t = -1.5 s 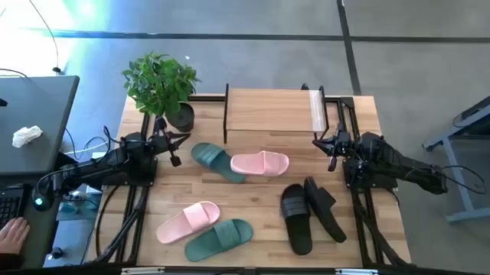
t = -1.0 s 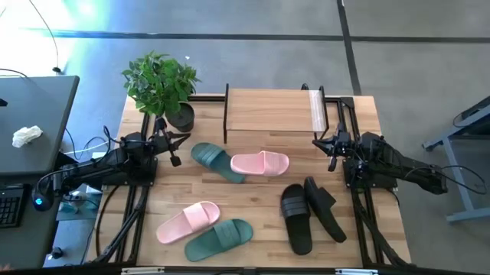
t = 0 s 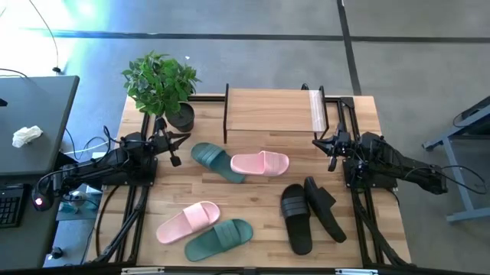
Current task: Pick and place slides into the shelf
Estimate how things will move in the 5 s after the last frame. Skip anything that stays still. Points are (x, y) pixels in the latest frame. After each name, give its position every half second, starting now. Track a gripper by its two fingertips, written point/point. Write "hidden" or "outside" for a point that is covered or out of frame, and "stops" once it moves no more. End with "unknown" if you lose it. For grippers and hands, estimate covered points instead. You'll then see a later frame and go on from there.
robot's left gripper: (192, 135)/(192, 135) (192, 135)/(192, 135) (192, 135)/(192, 135) (188, 129)/(188, 129) (155, 125)/(155, 125) (157, 129)/(157, 129) (181, 138)/(180, 139) (196, 154)/(196, 154) (203, 167)/(203, 167) (207, 176)/(207, 176) (209, 177)/(209, 177)
robot's right gripper: (312, 142)/(312, 142) (312, 142)/(312, 142) (312, 142)/(312, 142) (312, 142)/(312, 142) (326, 126)/(326, 126) (346, 125)/(346, 125) (317, 139)/(317, 139) (306, 157)/(306, 157) (306, 163)/(306, 163) (333, 198)/(333, 198) (348, 220)/(350, 219)

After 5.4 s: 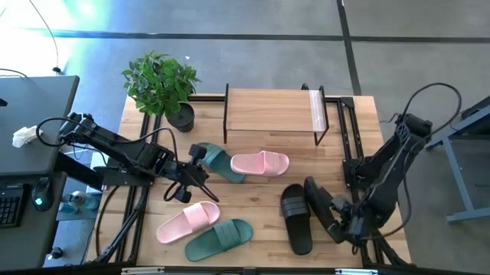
black slide sandal: (325, 209) (325, 209) (323, 195) (321, 181) (300, 141) (295, 88) (286, 87) (288, 94) (293, 100) (296, 107) (295, 107)
robot's left gripper: (209, 176)/(209, 177) (209, 176)/(209, 177) (209, 176)/(209, 176) (211, 177)/(211, 177) (211, 179)/(210, 179) (209, 182)/(209, 182) (210, 182)/(210, 182) (212, 185)/(212, 185) (215, 187)/(215, 187) stops
robot's right gripper: (337, 232)/(345, 225) (332, 235)/(341, 229) (336, 231)/(338, 230) (339, 212)/(341, 211) (303, 169)/(305, 168) (299, 111)/(301, 110) (291, 117)/(293, 116) (290, 122)/(292, 122) (288, 126)/(291, 126) (290, 130)/(297, 128) (286, 129)/(296, 126)

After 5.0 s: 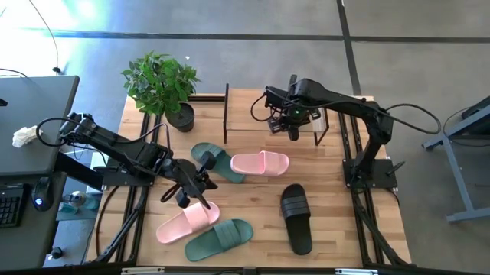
black slide sandal: (295, 107) (279, 109) (276, 110) stops
black slide sandal: (296, 218) (296, 218) (296, 218) (296, 218) (296, 218) (296, 218) (296, 218) (296, 219) (293, 222) (290, 224) (288, 225)
robot's right gripper: (286, 129)/(296, 126) (274, 122)/(283, 119) (280, 107)/(288, 100) (283, 147)/(288, 139) (308, 201)/(313, 191) (316, 207)/(321, 197) (308, 207)/(312, 198) (307, 204)/(311, 195) (305, 210)/(309, 201) (300, 228)/(303, 218) (295, 220)/(300, 212)

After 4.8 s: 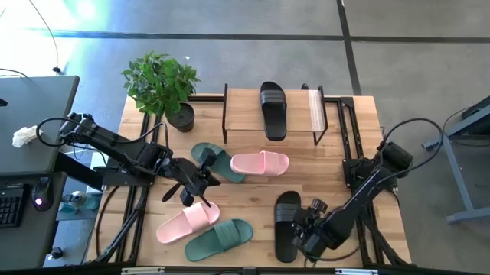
black slide sandal: (288, 226) (289, 223) (290, 220) (286, 212) (274, 183) (258, 133) (250, 103) (250, 103) (251, 104) (256, 104) (256, 106)
robot's right gripper: (296, 226)/(301, 217) (292, 214)/(298, 206) (297, 207)/(298, 206) (295, 201)/(295, 201) (281, 171)/(281, 171) (267, 118)/(267, 118) (254, 89)/(254, 89) (260, 93)/(260, 93) (263, 97)/(263, 97) (269, 97)/(269, 97) (267, 98)/(267, 98)

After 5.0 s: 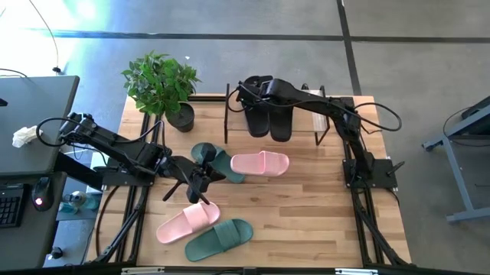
robot's left gripper: (226, 177)/(226, 177) (226, 177)/(226, 177) (226, 177)/(225, 177) (226, 177)/(225, 177) (225, 180)/(225, 180) (223, 187)/(223, 187) (223, 189)/(223, 189) (226, 190)/(225, 190) stops
robot's right gripper: (267, 98)/(267, 98) (265, 100)/(270, 99) (264, 101)/(270, 99) (270, 108)/(276, 105) (279, 161)/(284, 157) (273, 201)/(277, 199) (275, 182)/(279, 182) (276, 169)/(281, 169) (271, 169)/(275, 168) (276, 172)/(280, 172) (277, 170)/(280, 171)

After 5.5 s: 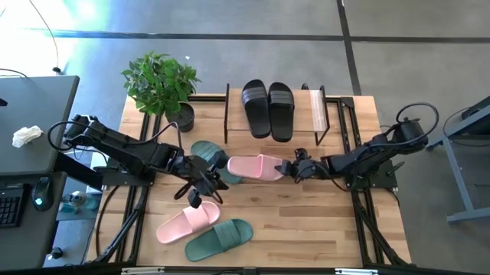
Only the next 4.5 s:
pink slide sandal: (257, 167) (257, 167) (253, 168) (247, 170) (256, 173) (265, 176) (275, 178) (281, 178) (276, 172) (267, 160)
robot's left gripper: (228, 188)/(228, 188) (229, 187)/(229, 187) (229, 187)/(229, 187) (228, 189)/(228, 189) (214, 193)/(214, 193) (215, 195)/(215, 195) (235, 187)/(235, 188) (236, 185)/(236, 185) (237, 185)/(236, 186) (236, 180)/(233, 183)
robot's right gripper: (275, 168)/(277, 169) (272, 171)/(275, 172) (268, 169)/(270, 170) (263, 170)/(263, 170) (263, 179)/(263, 179) (275, 185)/(275, 185) (287, 180)/(287, 180) (294, 184)/(294, 184) (286, 171)/(286, 171) (278, 155)/(278, 155)

